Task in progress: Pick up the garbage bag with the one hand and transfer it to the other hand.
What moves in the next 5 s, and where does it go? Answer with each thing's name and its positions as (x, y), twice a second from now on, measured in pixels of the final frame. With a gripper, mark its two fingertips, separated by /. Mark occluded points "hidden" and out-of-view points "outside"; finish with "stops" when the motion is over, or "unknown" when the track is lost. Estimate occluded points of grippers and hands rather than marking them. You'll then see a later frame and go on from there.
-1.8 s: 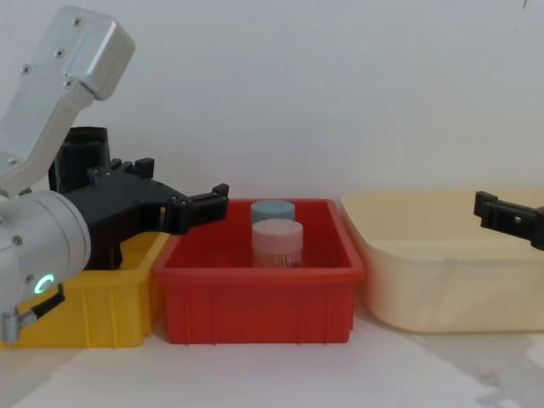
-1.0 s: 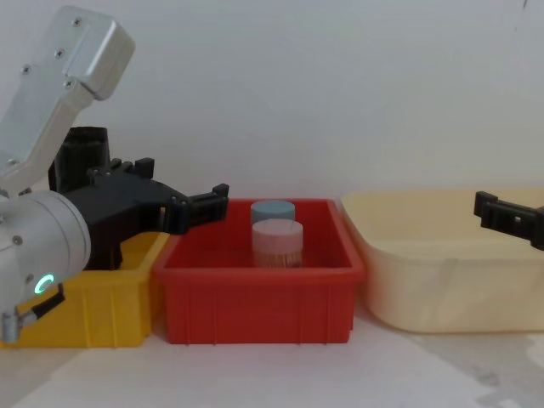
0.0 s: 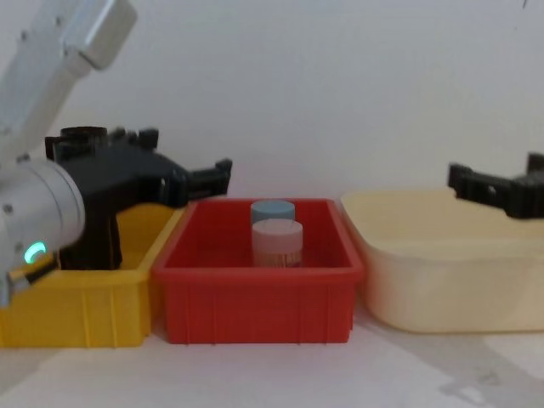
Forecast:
left gripper: (226, 176)/(151, 143) (122, 109)/(49, 66) (60, 102)/(6, 66) (26, 137)/(2, 117) (21, 161)/(6, 151) (59, 167)/(21, 157) (97, 174)/(36, 164) (120, 173)/(50, 165) (133, 167)/(63, 163) (135, 167)/(65, 163) (137, 166)/(68, 162)
right gripper: (454, 180)/(533, 167) (337, 105)/(414, 93) (254, 84)/(324, 73) (193, 98)/(253, 90) (163, 112)/(216, 105) (179, 125)/(231, 116) (194, 137)/(246, 127) (204, 158)/(256, 146) (212, 184)/(262, 171) (221, 200)/(268, 185) (230, 217)/(274, 200)

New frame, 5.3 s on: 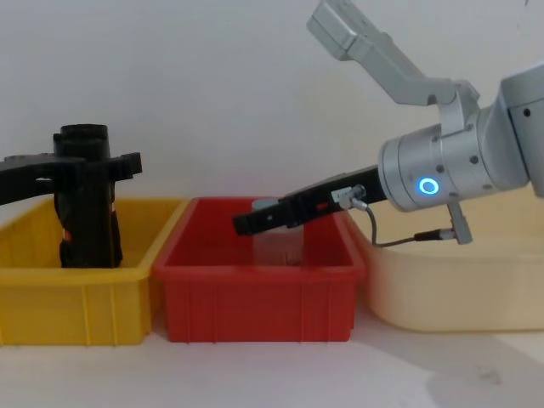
black garbage bag roll: (86, 223) (86, 223) (88, 223) (92, 222) (93, 218) (99, 177) (126, 95) (210, 52) (293, 9) (369, 0) (399, 0)
toothpick jar with pink lid: (278, 263) (278, 263) (278, 263) (278, 263) (278, 260) (280, 222) (305, 147) (404, 102) (502, 57) (537, 77) hidden
left gripper: (137, 166)/(68, 162) (137, 166)/(68, 162) (135, 166)/(73, 162) (128, 164)/(94, 162) (126, 161)/(97, 160) (131, 120)/(101, 120) (139, 47)/(109, 48) outside outside outside outside
right gripper: (237, 225)/(281, 208) (246, 237)/(288, 218) (250, 242)/(286, 224) (255, 241)/(274, 230) (256, 238)/(272, 228) (259, 199)/(275, 191) (285, 122)/(301, 117) (382, 81)/(400, 77) (480, 40)/(498, 37) (515, 61)/(533, 57) (508, 90)/(507, 85)

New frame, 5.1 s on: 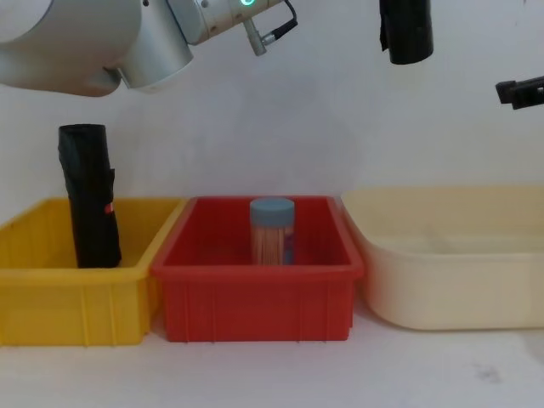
black garbage bag roll: (403, 0) (409, 0) (409, 0) (410, 0) (410, 0) (404, 0) (394, 0) (393, 0) (411, 7) (491, 43) (541, 140)
right gripper: (505, 95)/(500, 90) (478, 37)/(475, 31) (432, 18)/(438, 12) (397, 7)/(412, 1) (379, 11)/(399, 4) (369, 10)/(391, 3) (365, 6)/(386, 1) (366, 5)/(386, 0) (384, 4)/(402, 0) (460, 2)/(480, 0) (505, 1)/(527, 0)

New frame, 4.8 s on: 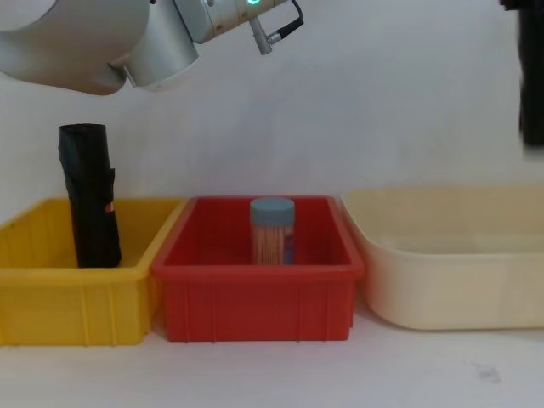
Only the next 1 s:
black garbage bag roll: (540, 65) (542, 252) (542, 250)

